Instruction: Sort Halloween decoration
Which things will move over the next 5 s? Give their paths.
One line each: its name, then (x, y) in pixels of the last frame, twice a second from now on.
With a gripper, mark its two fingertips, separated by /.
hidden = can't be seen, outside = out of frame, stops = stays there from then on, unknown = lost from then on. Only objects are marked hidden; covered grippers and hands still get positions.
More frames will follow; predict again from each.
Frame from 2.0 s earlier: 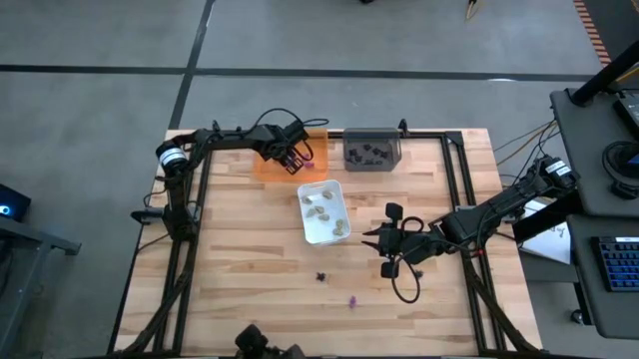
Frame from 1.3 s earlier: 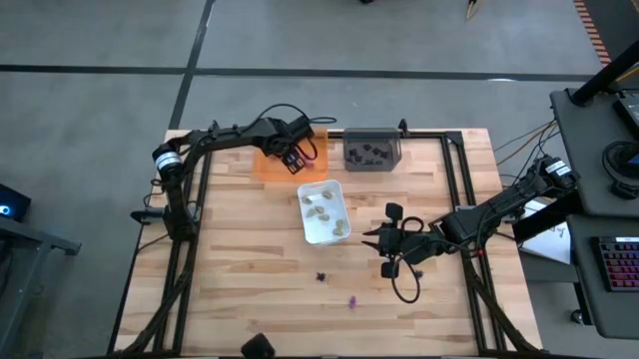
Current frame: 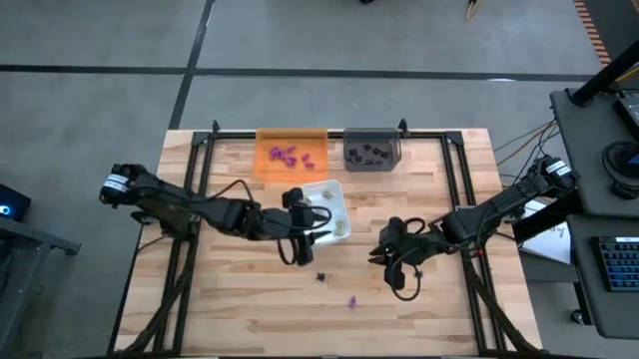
robot's left gripper: (328, 218)/(330, 229) (330, 239)/(331, 250) (328, 259)/(328, 271) (327, 270)/(327, 281) (323, 277)/(323, 287) (320, 277)/(320, 287) (317, 273)/(317, 283) (319, 272)/(320, 280) (320, 275)/(320, 277) stops
robot's right gripper: (369, 259)/(369, 255) (378, 273)/(379, 269) (385, 277)/(386, 273) (390, 268)/(390, 263) (368, 278)/(368, 273) (362, 278)/(361, 273) (362, 278)/(361, 273) (362, 278)/(361, 273) (362, 278)/(361, 273) (357, 282)/(356, 276) (344, 276)/(343, 270)

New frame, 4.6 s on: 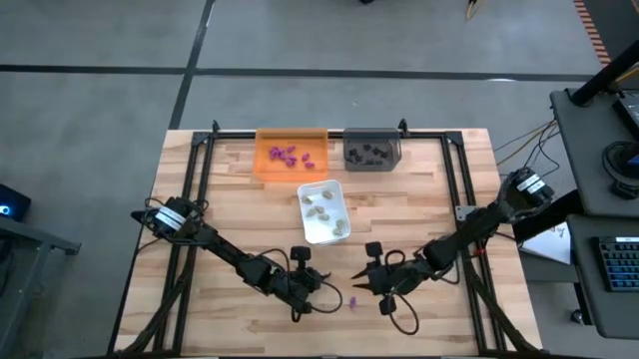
black toy spider: (329, 274) (329, 274) (329, 274) (329, 274) (329, 274) (329, 274) (329, 275) (329, 275) (347, 262) (364, 220) hidden
robot's right gripper: (354, 284)/(353, 278) (343, 277)/(342, 270) (333, 280)/(331, 269) (330, 277)/(328, 268) (329, 277)/(327, 269) (327, 280)/(325, 273) (327, 278)/(326, 276) (328, 277)/(328, 276) (345, 268)/(344, 267) (364, 228)/(364, 227) (372, 174)/(372, 173)

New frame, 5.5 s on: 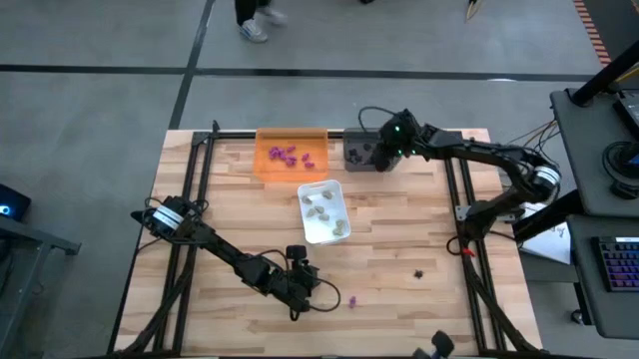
robot's left gripper: (319, 269)/(320, 280) (319, 269)/(320, 280) (318, 268)/(319, 279) (318, 268)/(319, 279) (319, 268)/(320, 279) (321, 269)/(322, 280) (326, 275)/(327, 286) (322, 273)/(325, 284) (326, 283)/(333, 291) (339, 287)/(348, 298) (338, 292)/(346, 306)
robot's right gripper: (378, 148)/(378, 148) (377, 144)/(377, 143) (377, 145)/(378, 144) (374, 146)/(380, 141) (382, 148)/(388, 143) (395, 188)/(399, 182) (396, 227)/(398, 220) (405, 254)/(407, 248) (407, 265)/(408, 259) stops

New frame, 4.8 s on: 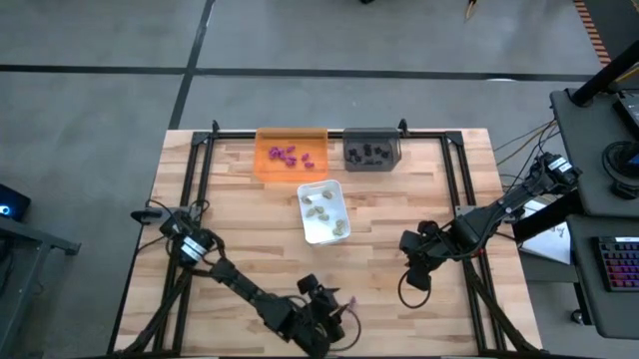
purple toy spider: (352, 302) (352, 302) (352, 302) (352, 302) (352, 302) (351, 300) (343, 293) hidden hidden hidden (279, 148)
robot's left gripper: (341, 289)/(348, 303) (344, 294)/(351, 308) (346, 291)/(355, 306) (349, 292)/(358, 307) (355, 294)/(361, 308) (354, 294)/(357, 301) (350, 295)/(350, 295) (318, 251)/(318, 252) (296, 187)/(296, 187) (294, 148)/(295, 149) (281, 139)/(281, 140)
robot's right gripper: (407, 265)/(408, 259) (405, 262)/(407, 256) (405, 261)/(406, 255) (405, 260)/(406, 255) (405, 260)/(406, 255) (404, 260)/(406, 254) (403, 259)/(405, 254) (401, 260)/(403, 254) (396, 250)/(397, 244) stops

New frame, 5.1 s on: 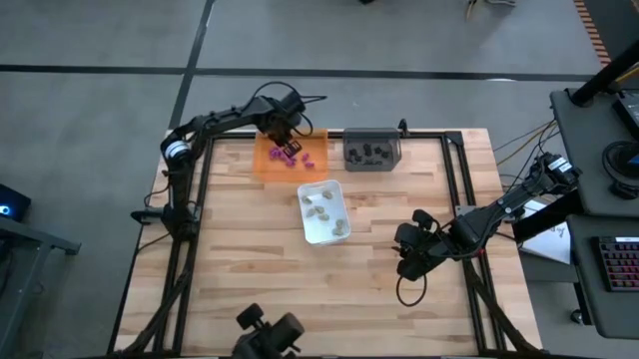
robot's left gripper: (281, 140)/(282, 141) (280, 136)/(285, 142) (294, 137)/(299, 145) (330, 173)/(334, 184) (344, 232)/(346, 243) (337, 239)/(339, 247) (338, 235)/(341, 243) (339, 235)/(341, 243) (338, 232)/(341, 240) (339, 232)/(341, 240) (343, 246)/(345, 255)
robot's right gripper: (393, 247)/(395, 242) (393, 247)/(395, 242) (394, 249)/(396, 243) (394, 251)/(397, 246) (394, 267)/(396, 262) (408, 286)/(410, 282) (418, 278)/(421, 273) (417, 277)/(420, 272) (415, 274)/(416, 273) (412, 276)/(412, 276) (399, 264)/(399, 264)

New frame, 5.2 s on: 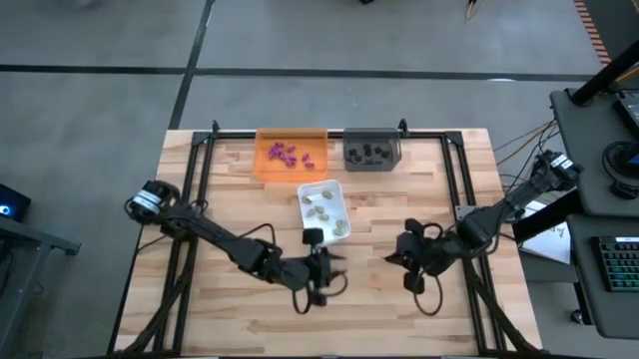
black toy spider: (386, 258) (366, 228) (366, 181) (376, 156) (376, 158) stops
robot's left gripper: (345, 256)/(346, 265) (347, 280)/(346, 290) (335, 263)/(336, 273) (332, 254)/(333, 263) (332, 253)/(333, 262) (324, 249)/(326, 258) (292, 230)/(293, 239) (280, 215)/(282, 223) (271, 207)/(273, 216) (261, 204)/(262, 212) (256, 201)/(258, 209)
robot's right gripper: (390, 261)/(390, 261) (369, 233)/(369, 233) (365, 179)/(365, 179) (385, 144)/(385, 144) (385, 146)/(385, 145) (379, 149)/(382, 146) (377, 173)/(379, 170) (392, 198)/(392, 195) (399, 198)/(399, 195) (402, 197)/(403, 194) (406, 197)/(406, 193)

